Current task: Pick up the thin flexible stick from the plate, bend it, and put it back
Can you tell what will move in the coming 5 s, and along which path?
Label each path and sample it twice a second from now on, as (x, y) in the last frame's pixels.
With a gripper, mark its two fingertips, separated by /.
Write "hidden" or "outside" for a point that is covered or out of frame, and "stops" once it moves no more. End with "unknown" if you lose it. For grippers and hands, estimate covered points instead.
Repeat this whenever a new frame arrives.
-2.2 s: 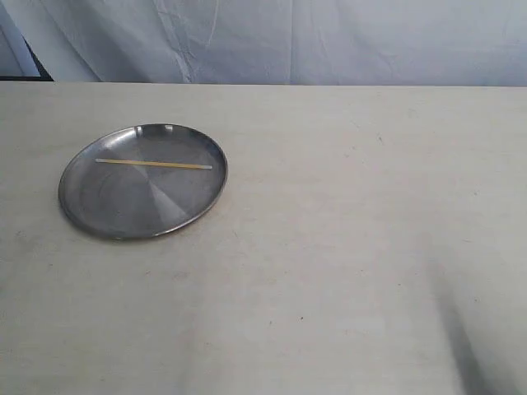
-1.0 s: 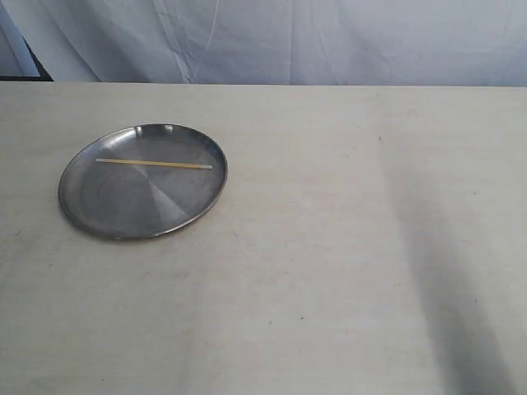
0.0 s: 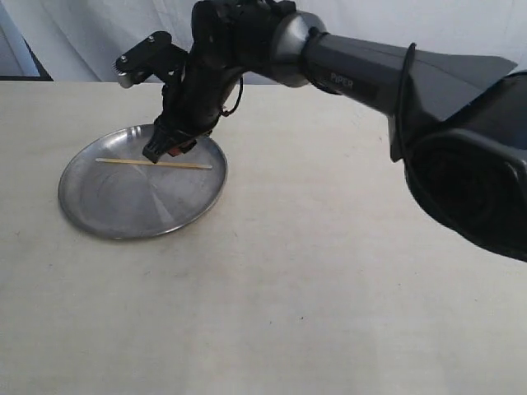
robot's left gripper: outside outside outside outside outside outside outside outside outside (94, 119)/(94, 119) (71, 143)/(72, 143)
robot's right gripper: (167, 153)/(185, 134) (176, 173)/(193, 155) (192, 184)/(201, 176) (197, 163)/(197, 163) (179, 168)/(180, 168) (167, 172)/(199, 156) (179, 181)/(212, 163) (163, 181)/(199, 165) (178, 186)/(194, 178) (194, 242)/(207, 236) (207, 273)/(220, 267)

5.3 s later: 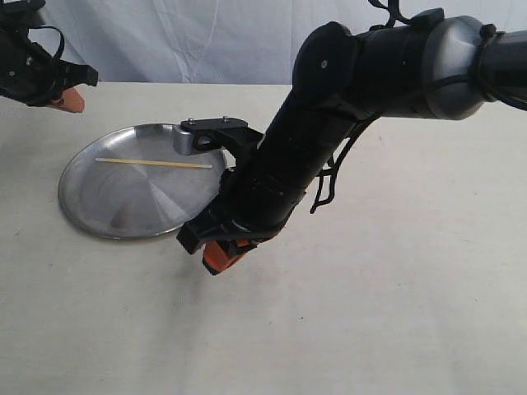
robot's left gripper: (79, 107)/(79, 107) (79, 91)/(80, 91) (128, 133)/(128, 133) (118, 157)/(121, 186) (134, 172)/(134, 173) (132, 158)/(132, 159) (128, 125)/(133, 152) (127, 151)/(128, 167) (132, 162)/(132, 163) (134, 142)/(134, 142) (139, 149)/(142, 166)
robot's right gripper: (205, 271)/(218, 264) (202, 269)/(215, 263) (199, 270)/(212, 264) (189, 279)/(202, 272) (188, 282)/(201, 275) (184, 280)/(198, 272) (184, 280)/(197, 272) (184, 280)/(197, 272) (180, 275)/(194, 268) stops

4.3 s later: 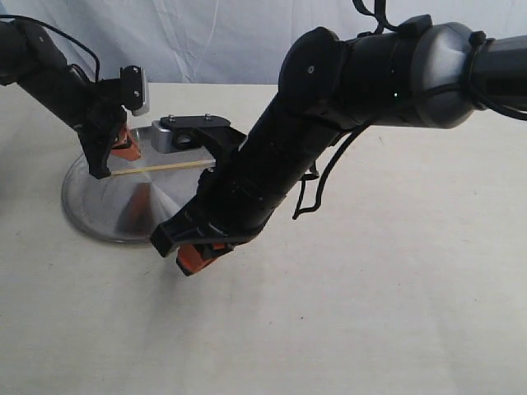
thin yellow stick: (158, 168) (156, 167) (156, 167) (160, 173) (152, 162) (149, 165) (151, 176) (161, 202) (156, 210) (135, 201) (112, 182)
robot's left gripper: (135, 153)/(135, 153) (138, 143)/(139, 150) (137, 165)/(138, 180) (137, 178)/(137, 179) (132, 152)/(132, 152) (142, 140)/(142, 141) (150, 156)/(150, 157) (169, 196)/(169, 196) (174, 205)/(174, 205) (170, 170)/(170, 170) (132, 155)/(132, 155)
robot's right gripper: (179, 270)/(192, 264) (180, 273)/(193, 266) (180, 274)/(193, 267) (179, 272)/(193, 265) (181, 271)/(194, 264) (195, 228)/(207, 219) (196, 159)/(201, 157) (306, 126)/(306, 126) (216, 160)/(216, 160) (205, 178)/(205, 178) (206, 182)/(206, 182)

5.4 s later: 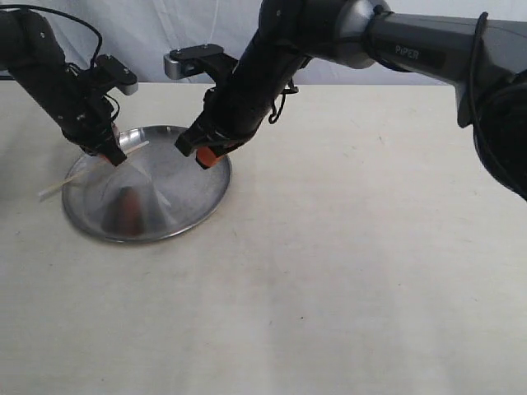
thin yellow stick: (94, 168) (93, 167) (105, 177) (116, 185) (112, 176) (110, 138) (148, 152) (171, 162) (178, 166) (195, 184) (195, 184)
robot's left gripper: (113, 152)/(119, 158) (101, 161)/(114, 178) (108, 143)/(122, 159) (105, 179)/(118, 194) (100, 195)/(102, 197) (104, 146)/(106, 148) (163, 172)/(164, 174) (182, 173)/(184, 174) (188, 174)/(190, 175) (206, 203)/(208, 204) (208, 202)/(210, 203)
robot's right gripper: (201, 165)/(201, 165) (197, 166)/(197, 166) (195, 162)/(195, 162) (195, 167)/(195, 167) (195, 167)/(195, 167) (175, 160)/(175, 160) (191, 152)/(191, 152) (186, 169)/(186, 169) (183, 160)/(212, 188) (176, 144)/(209, 180) (174, 142)/(209, 185)

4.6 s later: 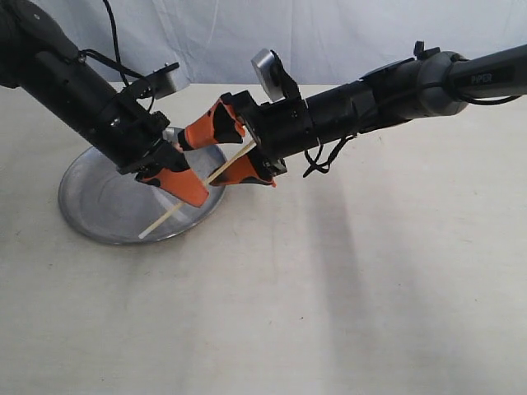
thin yellow stick: (198, 188) (194, 183) (192, 181) (191, 177) (201, 165) (216, 123) (196, 130) (176, 146) (188, 142) (200, 137) (197, 118)
robot's left gripper: (208, 203)/(210, 204) (203, 194)/(205, 195) (196, 188)/(198, 189) (207, 188)/(209, 189) (219, 176)/(221, 177) (245, 126)/(246, 125) (214, 158)/(216, 158) (194, 155)/(197, 156) (221, 156)/(223, 156) (209, 157)/(216, 159) (209, 169)/(216, 171)
robot's right gripper: (176, 145)/(209, 180) (176, 147)/(212, 190) (195, 138)/(209, 159) (197, 133)/(198, 135) (159, 97)/(160, 99) (194, 128)/(195, 128) (188, 129)/(189, 130) (161, 119)/(193, 147) (169, 115)/(170, 116) (169, 110)/(170, 111) (166, 79)/(167, 80)

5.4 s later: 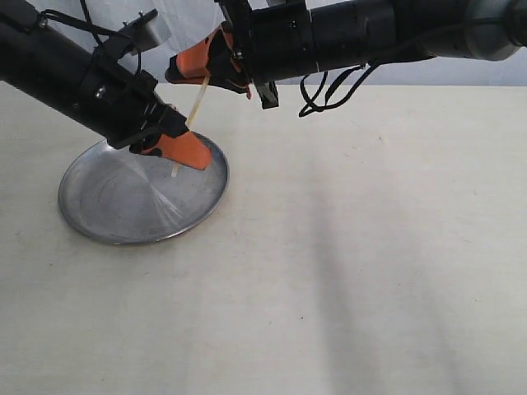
thin yellow stick: (197, 103) (203, 101) (214, 110) (223, 124) (226, 132) (230, 138) (237, 145) (240, 142) (241, 140) (245, 140) (248, 147)
robot's left gripper: (209, 162)/(211, 162) (218, 159)/(220, 159) (228, 168)/(229, 168) (242, 177)/(243, 177) (229, 182)/(231, 182) (223, 202)/(224, 203) (241, 216)/(242, 216) (246, 216)/(248, 216) (248, 218)/(249, 218) (249, 218)/(250, 218) (223, 229)/(224, 229)
robot's right gripper: (166, 70)/(166, 72) (172, 70)/(173, 71) (187, 86)/(188, 87) (197, 120)/(198, 121) (197, 131)/(198, 132) (202, 126)/(203, 126) (209, 132)/(210, 132) (204, 138)/(205, 139) (205, 138)/(206, 139) (212, 135)/(213, 135) (222, 146)/(223, 146)

